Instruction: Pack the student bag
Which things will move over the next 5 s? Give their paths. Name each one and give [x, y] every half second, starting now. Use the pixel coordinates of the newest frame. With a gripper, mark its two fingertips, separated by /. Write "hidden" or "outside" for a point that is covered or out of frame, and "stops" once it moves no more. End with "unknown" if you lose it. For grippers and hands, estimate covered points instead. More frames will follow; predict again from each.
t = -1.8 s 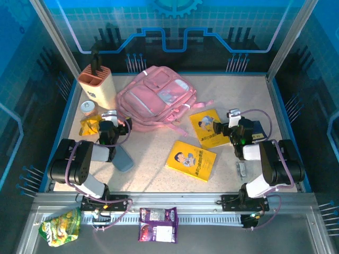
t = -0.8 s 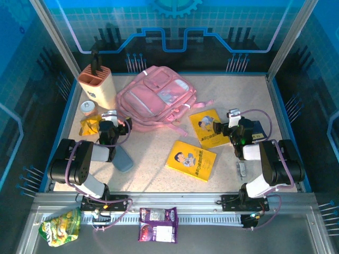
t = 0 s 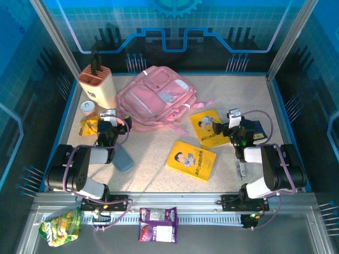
pink backpack: [156, 99] [156, 99] [156, 99] [156, 99] [156, 99] [156, 99] [155, 99] [157, 98] [173, 103] [169, 99] [165, 95]
robot's left gripper: [109, 117]/[126, 116] [104, 112]/[123, 111] [97, 119]/[114, 111] [122, 134]/[135, 124] [143, 141]/[157, 134] [147, 138]/[163, 132] [146, 138]/[162, 132] [146, 136]/[163, 130] [155, 132]/[171, 128] [150, 125]/[165, 122] [142, 122]/[154, 119]
robot's right gripper: [216, 120]/[232, 116] [222, 106]/[241, 106] [237, 112]/[252, 121] [210, 124]/[224, 129] [186, 122]/[199, 129] [177, 114]/[186, 119] [179, 112]/[183, 115] [184, 107]/[184, 107] [196, 111]/[196, 111] [192, 119]/[192, 120] [182, 95]/[182, 95]

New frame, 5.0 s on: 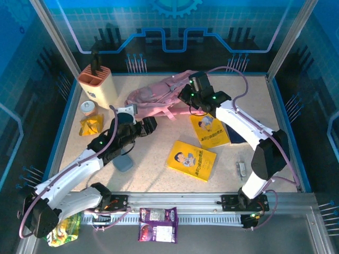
pink backpack: [165, 95] [168, 102] [168, 102] [168, 102] [168, 103] [169, 103] stops
robot's left gripper: [142, 123]/[154, 120] [158, 131]/[168, 130] [170, 127]/[178, 128] [171, 124]/[180, 125] [174, 120]/[177, 121] [168, 120]/[168, 120] [151, 127]/[151, 127] [162, 130]/[162, 130] [167, 131]/[167, 131] [169, 133]/[169, 133] [162, 137]/[162, 137]
robot's right gripper: [182, 95]/[182, 95] [185, 111]/[185, 111] [184, 111]/[184, 111] [183, 111]/[184, 111] [184, 112]/[184, 112] [185, 109]/[185, 110] [190, 108]/[191, 108] [191, 99]/[194, 102] [185, 116]/[196, 125] [178, 122]/[182, 127] [190, 112]/[190, 112]

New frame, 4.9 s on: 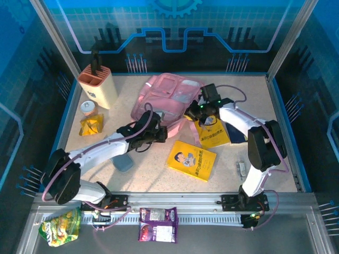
pink backpack: [168, 105] [167, 108] [166, 111] [165, 110] [164, 109] [158, 108] stops
robot's left gripper: [165, 134]/[166, 134] [158, 141]/[158, 141] [166, 139]/[166, 139] [171, 138]/[171, 138] [167, 139]/[167, 139] [156, 140]/[156, 140] [166, 137]/[166, 137] [166, 139]/[166, 139] [142, 132]/[142, 132] [134, 124]/[134, 124] [130, 120]/[134, 118]
robot's right gripper: [185, 116]/[186, 116] [190, 108]/[192, 110] [194, 117]/[205, 128] [180, 124]/[188, 132] [184, 129]/[185, 129] [186, 114]/[190, 117] [176, 128]/[190, 136] [181, 130]/[183, 132] [188, 121]/[188, 122] [183, 126]/[183, 126] [169, 126]/[174, 129]

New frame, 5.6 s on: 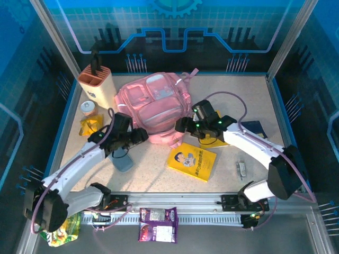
yellow book with cartoon cover: [191, 160] [191, 160] [191, 161] [190, 161] [188, 161] [186, 161] [186, 161] [184, 161] [183, 161] [187, 160] [191, 158]
robot's left gripper: [138, 141]/[146, 136] [157, 164]/[166, 159] [171, 170]/[179, 163] [171, 166]/[178, 159] [162, 153]/[170, 146] [163, 163]/[172, 156] [169, 168]/[177, 163] [169, 168]/[176, 164] [170, 169]/[176, 165] [170, 169]/[177, 164] [171, 159]/[182, 151]
robot's right gripper: [177, 128]/[189, 132] [190, 145]/[203, 145] [196, 151]/[211, 152] [195, 155]/[211, 155] [188, 162]/[203, 162] [196, 160]/[207, 161] [194, 164]/[205, 164] [190, 165]/[200, 166] [192, 165]/[198, 166] [197, 166]/[197, 166] [204, 164]/[204, 164]

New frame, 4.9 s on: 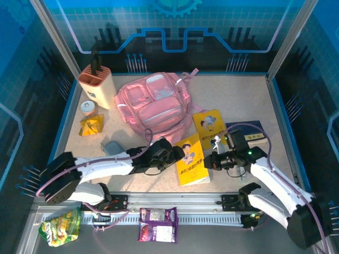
yellow book with cartoon cover: [191, 160] [191, 147] [192, 134] [192, 129] [192, 126] [199, 113] [194, 114] [204, 119] [212, 121] [217, 122] [216, 122]
robot's left gripper: [171, 162]/[182, 155] [166, 151]/[177, 141] [178, 144]/[186, 137] [182, 136]/[184, 134] [183, 130]/[183, 129] [188, 119]/[189, 118] [183, 121]/[184, 120] [169, 126]/[178, 126] [160, 114]/[173, 119] [165, 113]/[176, 121] [168, 115]/[173, 119]
robot's right gripper: [202, 165]/[202, 165] [204, 146]/[205, 146] [202, 134]/[202, 134] [204, 133]/[204, 134] [202, 135]/[209, 141] [200, 126]/[206, 134] [202, 124]/[203, 126] [210, 128]/[211, 129] [221, 132]/[222, 133] [221, 131]/[222, 132] [220, 129]/[222, 130]

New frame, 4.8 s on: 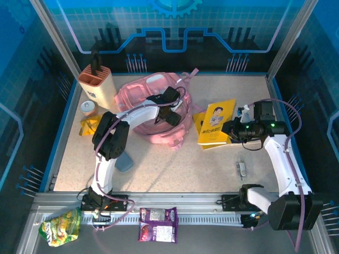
pink backpack: [155, 107] [154, 110] [155, 115] [157, 118] [158, 122] [159, 123] [158, 122] [158, 122] [157, 122] [155, 125] [153, 127]
yellow book with cartoon cover: [217, 122] [216, 123] [215, 125] [203, 131] [183, 134] [167, 125] [163, 120] [163, 120] [161, 116] [157, 118] hidden
robot's left gripper: [165, 114]/[175, 121] [171, 117]/[171, 117] [167, 114]/[167, 115] [164, 106]/[164, 106] [163, 104]/[163, 104] [164, 104]/[164, 104] [162, 103]/[162, 103] [162, 103]/[162, 103] [161, 102]/[161, 102] [159, 110]/[159, 110] [154, 121]/[158, 123]
robot's right gripper: [220, 130]/[222, 131] [220, 129]/[221, 130] [220, 132]/[221, 133] [211, 137]/[213, 138] [188, 141]/[190, 141] [168, 133]/[170, 133] [165, 126]/[173, 129] [166, 142]/[171, 143] [175, 131]/[176, 131] [186, 129]/[190, 130] [209, 135]/[215, 138]

